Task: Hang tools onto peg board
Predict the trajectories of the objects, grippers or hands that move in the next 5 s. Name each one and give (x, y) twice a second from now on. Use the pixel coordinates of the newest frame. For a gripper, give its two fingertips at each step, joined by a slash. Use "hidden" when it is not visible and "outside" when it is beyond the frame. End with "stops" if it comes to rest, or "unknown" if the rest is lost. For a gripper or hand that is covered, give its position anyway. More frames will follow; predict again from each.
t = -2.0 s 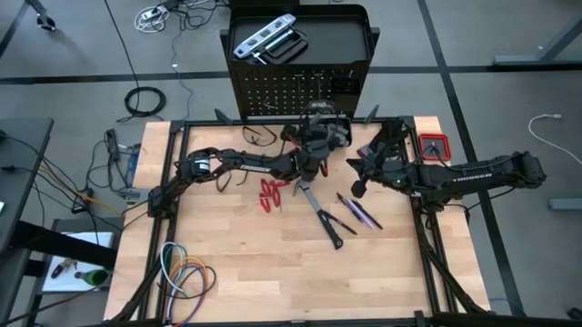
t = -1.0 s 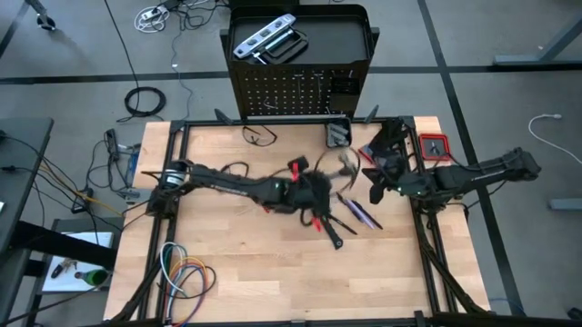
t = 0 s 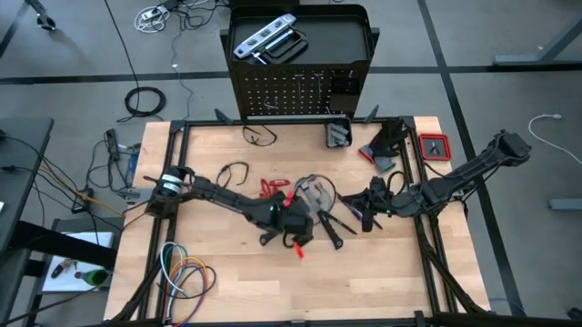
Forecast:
gray hammer with black grip: (299, 213) (301, 207) (304, 201) stops
robot's left gripper: (299, 214)/(301, 218) (298, 199)/(303, 206) (298, 178)/(306, 188) (306, 181)/(310, 193) (305, 171)/(308, 184) (283, 130)/(292, 141) (295, 139)/(301, 151) (277, 147)/(283, 158) (272, 157)/(277, 166) (273, 162)/(278, 172) (273, 162)/(278, 172)
robot's right gripper: (343, 199)/(343, 199) (342, 212)/(342, 211) (345, 215)/(345, 214) (343, 192)/(343, 192) (345, 167)/(346, 165) (344, 154)/(345, 153) (347, 161)/(347, 160) (337, 158)/(338, 157) (328, 161)/(330, 158) (326, 154)/(334, 144) (328, 149)/(336, 139)

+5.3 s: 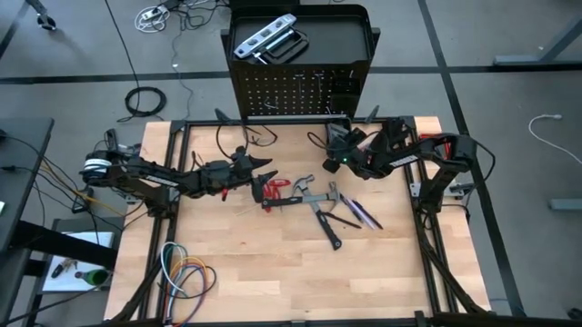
gray plastic bolt: (338, 131) (338, 131) (338, 131) hidden (337, 131) (336, 130) (336, 130) (336, 130) (336, 131) (342, 162) hidden
robot's right gripper: (331, 144)/(338, 136) (331, 141)/(332, 139) (335, 138)/(335, 138) (339, 136)/(343, 132) (337, 146)/(343, 137) (337, 139)/(344, 128) (337, 138)/(344, 127) (338, 137)/(342, 131) (338, 138)/(342, 133) (339, 167)/(343, 161) (352, 187)/(358, 180)

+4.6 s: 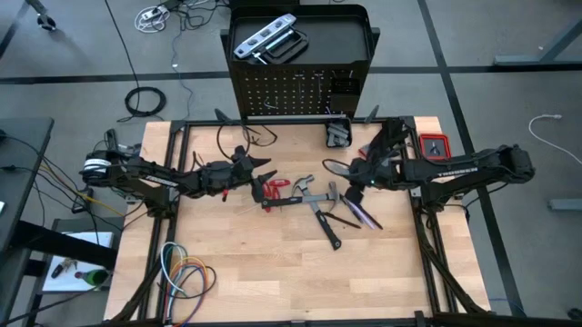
gray plastic bolt: (343, 169) hidden hidden (355, 189) stops
robot's right gripper: (344, 176)/(347, 170) (349, 187)/(355, 178) (341, 153)/(348, 143) (339, 144)/(344, 134) (336, 139)/(343, 129) (339, 142)/(345, 132) (339, 146)/(344, 137) (336, 139)/(338, 135) (333, 141)/(336, 135) (328, 135)/(332, 126) (336, 141)/(340, 133)

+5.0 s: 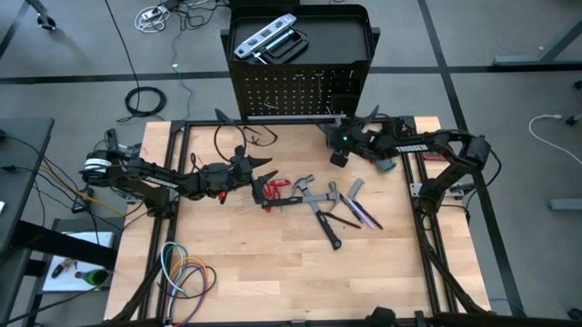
robot's right gripper: (336, 141)/(340, 133) (332, 141)/(336, 133) (332, 136)/(335, 128) (332, 132)/(333, 128) (330, 137)/(330, 136) (331, 139)/(331, 138) (347, 180)/(348, 179) (349, 186)/(353, 178) (342, 155)/(348, 144) (338, 147)/(343, 137) (338, 142)/(343, 133)

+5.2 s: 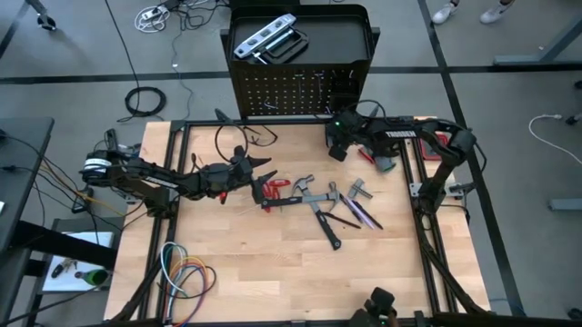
robot's left gripper: (272, 160)/(277, 171) (272, 160)/(277, 171) (272, 160)/(277, 171) (272, 160)/(277, 171) (272, 162)/(277, 173) (272, 162)/(277, 173) (271, 162)/(276, 173) (271, 164)/(276, 174) (273, 165)/(278, 176) (276, 171)/(279, 182) (277, 173)/(280, 184)
robot's right gripper: (338, 140)/(342, 133) (339, 135)/(339, 134) (340, 138)/(340, 138) (331, 149)/(334, 140) (332, 154)/(336, 142) (334, 147)/(336, 142) (338, 145)/(339, 142) (352, 167)/(354, 164) (365, 186)/(368, 181) (358, 186)/(365, 175) (342, 192)/(347, 183)

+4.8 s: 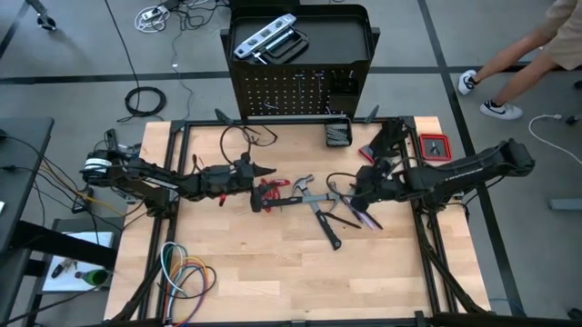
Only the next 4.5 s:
robot's left gripper: (277, 171)/(280, 183) (274, 150)/(279, 159) (294, 157)/(300, 167) stops
robot's right gripper: (351, 185)/(357, 175) (341, 178)/(347, 170) (339, 154)/(344, 147) (336, 141)/(342, 135) (331, 141)/(335, 134) (335, 139)/(339, 132) (332, 139)/(335, 132) (333, 139)/(334, 137) (337, 131)/(338, 129) (352, 145)/(352, 144)

